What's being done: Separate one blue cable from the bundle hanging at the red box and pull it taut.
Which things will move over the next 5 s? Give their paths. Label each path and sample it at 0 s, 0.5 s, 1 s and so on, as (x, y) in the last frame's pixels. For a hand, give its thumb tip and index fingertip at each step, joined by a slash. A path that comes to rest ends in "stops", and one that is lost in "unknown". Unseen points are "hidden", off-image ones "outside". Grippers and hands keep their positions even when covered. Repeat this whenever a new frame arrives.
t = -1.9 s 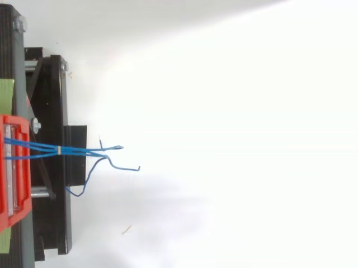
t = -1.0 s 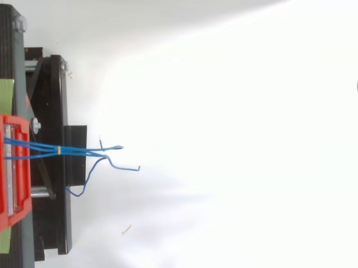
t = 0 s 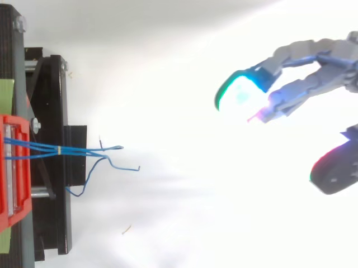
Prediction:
blue cable: (73, 149) (73, 149) (73, 149) (73, 149) (73, 149) (73, 149) (73, 149) (75, 153) (79, 164) (83, 176) (87, 184)
blue cable bundle: (65, 154) (65, 154) (65, 154) (65, 154) (65, 154) (65, 154) (65, 154) (67, 157) (70, 167) (73, 177) (76, 185)
five-fingered robot hand: (309, 180)/(225, 112) (242, 183)/(178, 116) (181, 189)/(132, 123) (150, 192)/(104, 129) (138, 189)/(92, 129) (133, 177)/(87, 121) (119, 175)/(76, 127) (112, 195)/(62, 147) (112, 215)/(61, 171) (111, 234)/(61, 195) (110, 239)/(64, 212)

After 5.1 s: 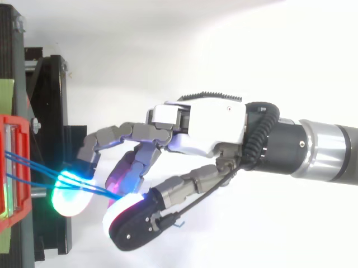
blue cable: (88, 185) (92, 176) (92, 173) (90, 149) (91, 154) (92, 163) (93, 166) (94, 168) stops
blue cable bundle: (77, 186) (78, 178) (78, 176) (77, 154) (77, 159) (78, 168) (79, 171) (79, 174) stops
five-fingered robot hand: (109, 236)/(65, 213) (101, 220)/(79, 209) (97, 195)/(87, 202) (93, 163)/(86, 161) (96, 182)/(86, 169) (96, 200)/(89, 188) (94, 200)/(90, 193) (97, 203)/(91, 196) (103, 209)/(91, 197) (101, 208)/(92, 198) (103, 212)/(96, 198)

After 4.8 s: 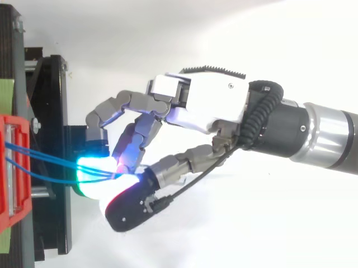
blue cable: (93, 169) (92, 170) (92, 171) (91, 171) (91, 173) (91, 178) (91, 180) (91, 182) stops
blue cable bundle: (79, 176) (79, 177) (78, 177) (78, 178) (78, 180) (78, 184) (78, 187) (77, 189) stops
five-fingered robot hand: (105, 219)/(95, 198) (101, 200)/(96, 199) (99, 199)/(98, 200) (96, 198)/(99, 201) (95, 202)/(100, 201) (98, 212)/(100, 204) (109, 232)/(99, 208) (105, 227)/(98, 210) (98, 218)/(97, 211) (101, 223)/(98, 211) (104, 228)/(99, 211)

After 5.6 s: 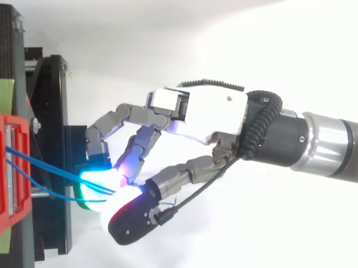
blue cable: (89, 183) (88, 181) (87, 184) (87, 181) (85, 180) (84, 180) (84, 180) (84, 180) (84, 181) (83, 183) (82, 185)
blue cable bundle: (77, 190) (76, 189) (76, 192) (75, 190) (74, 191) (73, 191) (73, 191) (73, 191) (73, 192) (72, 194) (69, 198)
five-fingered robot hand: (106, 231)/(99, 210) (101, 222)/(100, 208) (107, 226)/(104, 209) (108, 224)/(103, 207) (109, 224)/(99, 207) (110, 224)/(97, 207) (109, 223)/(98, 207) (104, 209)/(99, 207) (102, 211)/(99, 207) (103, 218)/(99, 207) (109, 226)/(99, 206)

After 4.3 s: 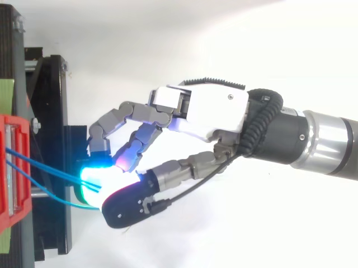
blue cable: (84, 182) (83, 184) (81, 186) (80, 188) (79, 190) (78, 192) (77, 197) (77, 203) (77, 205) (76, 202) (75, 200)
blue cable bundle: (73, 192) (70, 196) (68, 200) (67, 200) (65, 199) (65, 200) (64, 203) (64, 210) (63, 213) (62, 212) (61, 212)
five-fingered robot hand: (101, 214)/(99, 207) (106, 222)/(99, 207) (112, 231)/(99, 206) (112, 229)/(96, 205) (110, 226)/(88, 201) (109, 224)/(82, 202) (110, 222)/(80, 208) (114, 226)/(83, 218) (116, 227)/(86, 222) (115, 222)/(87, 221) (115, 217)/(88, 220)

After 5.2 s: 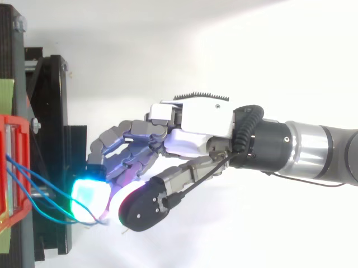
blue cable: (74, 200) (76, 204) (77, 205) (77, 205) (80, 206) (81, 206) (85, 208) (86, 202) (86, 197) (87, 188) (90, 186)
blue cable bundle: (60, 213) (59, 214) (59, 214) (59, 215) (60, 216) (60, 216) (60, 216) (59, 216) (59, 214) (61, 206) (62, 206)
five-fingered robot hand: (115, 217)/(87, 221) (115, 217)/(86, 221) (115, 217)/(86, 221) (115, 213)/(86, 220) (116, 202)/(87, 222) (116, 201)/(88, 222) (116, 200)/(88, 222) (115, 203)/(88, 222) (114, 204)/(87, 220) (106, 198)/(91, 211) (113, 202)/(103, 209)

